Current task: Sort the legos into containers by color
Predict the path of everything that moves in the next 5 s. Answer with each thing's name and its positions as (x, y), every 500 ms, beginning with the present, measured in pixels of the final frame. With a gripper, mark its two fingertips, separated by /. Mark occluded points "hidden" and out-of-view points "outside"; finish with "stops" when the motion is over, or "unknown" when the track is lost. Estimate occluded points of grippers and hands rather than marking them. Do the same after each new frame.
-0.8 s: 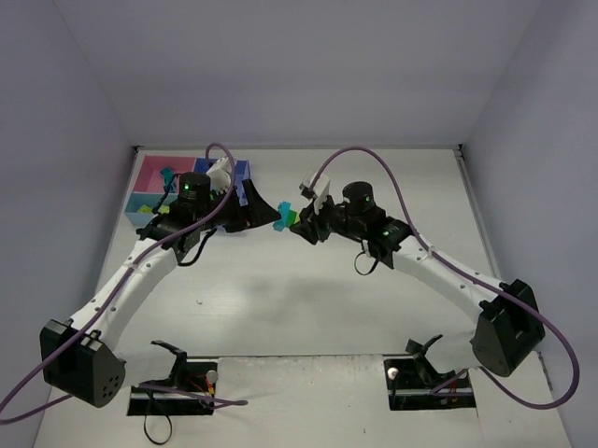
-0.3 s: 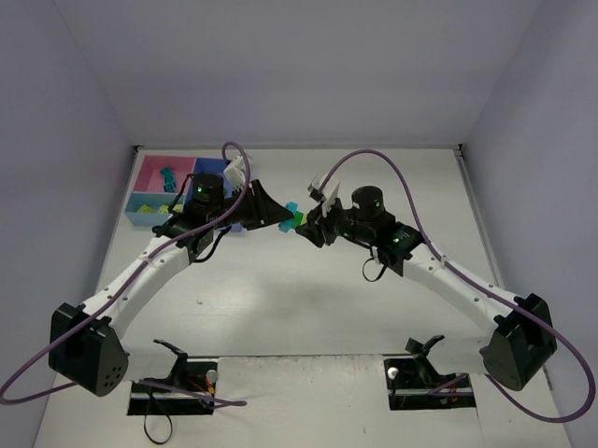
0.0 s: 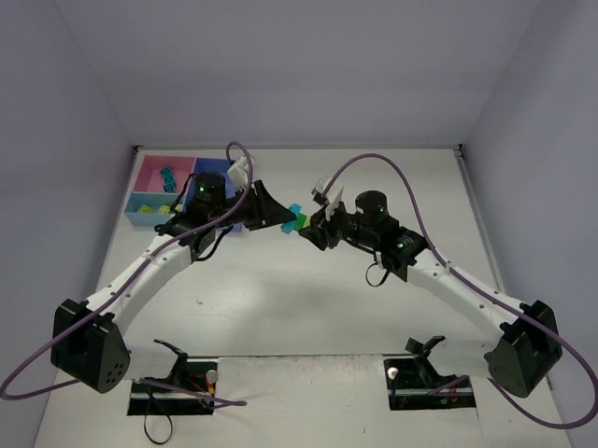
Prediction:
teal lego brick: (292, 218) (279, 212) (219, 184) (178, 174) hidden (168, 175) (168, 175) (168, 175) (168, 175) (168, 175) hidden
green lego brick: (300, 221) (303, 226) (305, 228) (304, 229) (301, 231) (296, 230) (294, 234) (295, 235) (295, 235) (276, 223) (218, 194)
lime lego brick: (307, 223) (311, 229) (312, 230) (311, 232) (308, 234) (304, 231) (303, 234) (304, 234) (305, 235) (309, 241) (313, 243)
robot's left gripper: (290, 217)/(294, 216) (280, 212)/(284, 211) (219, 185)/(224, 183) (174, 167)/(180, 164) (187, 181)/(203, 172) (279, 222)/(293, 220) (292, 230)/(303, 230) (295, 232)/(300, 232) (296, 234)/(300, 234) (275, 221)/(280, 221) (230, 188)/(236, 187)
robot's right gripper: (300, 231)/(305, 223) (304, 236)/(309, 228) (306, 236)/(311, 228) (306, 238)/(311, 231) (304, 241)/(309, 234) (298, 239)/(302, 231) (297, 241)/(300, 233) (298, 242)/(301, 234) (299, 244)/(303, 236) (305, 248)/(309, 240) (309, 249)/(313, 241)

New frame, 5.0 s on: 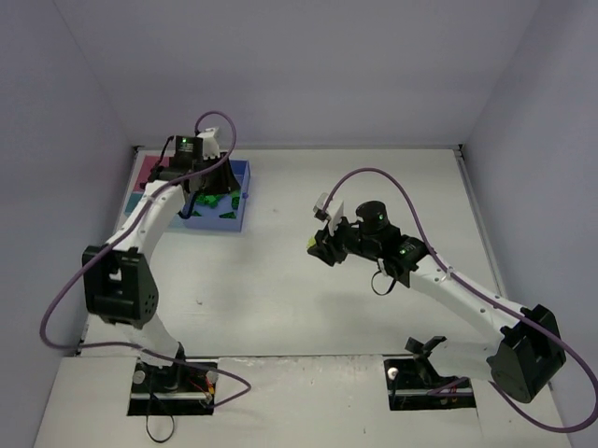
green lego brick: (218, 194) (215, 209) hidden hidden hidden hidden hidden (215, 209) stops
lime lego brick: (313, 244) (308, 236) (305, 231) (300, 231) (300, 234) (248, 216) (190, 205) (168, 206) stops
robot's left gripper: (232, 188)/(238, 187) (219, 194)/(237, 192) (273, 209)/(288, 210) (291, 227)/(304, 229) (303, 229)/(308, 228) (263, 216)/(269, 215) (171, 200)/(178, 198) (154, 193)/(173, 188) (133, 190)/(159, 182) (126, 213)/(157, 205) (132, 231)/(167, 220)
robot's right gripper: (309, 249)/(313, 241) (304, 243)/(308, 235) (297, 235)/(300, 226) (295, 237)/(297, 228) (295, 239)/(297, 230) (304, 242)/(320, 214) (320, 239)/(343, 216) (323, 237)/(347, 215) (344, 198)/(378, 191) (390, 175)/(430, 176) (395, 183)/(435, 187)

